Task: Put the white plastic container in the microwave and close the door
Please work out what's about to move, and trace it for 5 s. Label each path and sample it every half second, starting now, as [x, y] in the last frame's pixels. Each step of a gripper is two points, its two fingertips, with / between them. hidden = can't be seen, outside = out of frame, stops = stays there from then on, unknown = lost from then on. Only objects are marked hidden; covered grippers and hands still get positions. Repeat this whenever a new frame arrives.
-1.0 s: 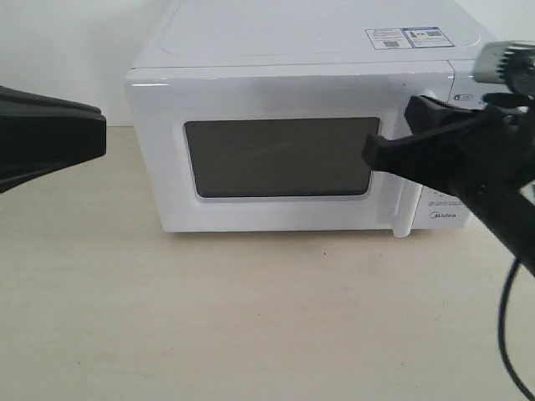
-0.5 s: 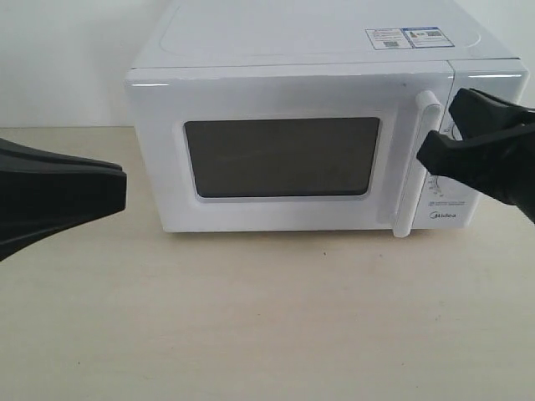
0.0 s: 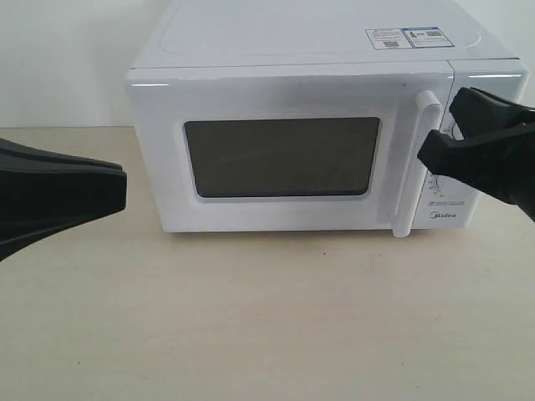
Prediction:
robot's left gripper: [92, 157]/[94, 159] outside outside outside outside outside stops
robot's right gripper: [460, 94]/[460, 94] [460, 94]/[461, 94] [461, 93]/[461, 93] [461, 93]/[461, 93] [461, 93]/[461, 93] [461, 93]/[461, 93] [461, 93]/[461, 93] [461, 93]/[461, 93] [461, 93]/[461, 93] [466, 121]/[467, 121] outside

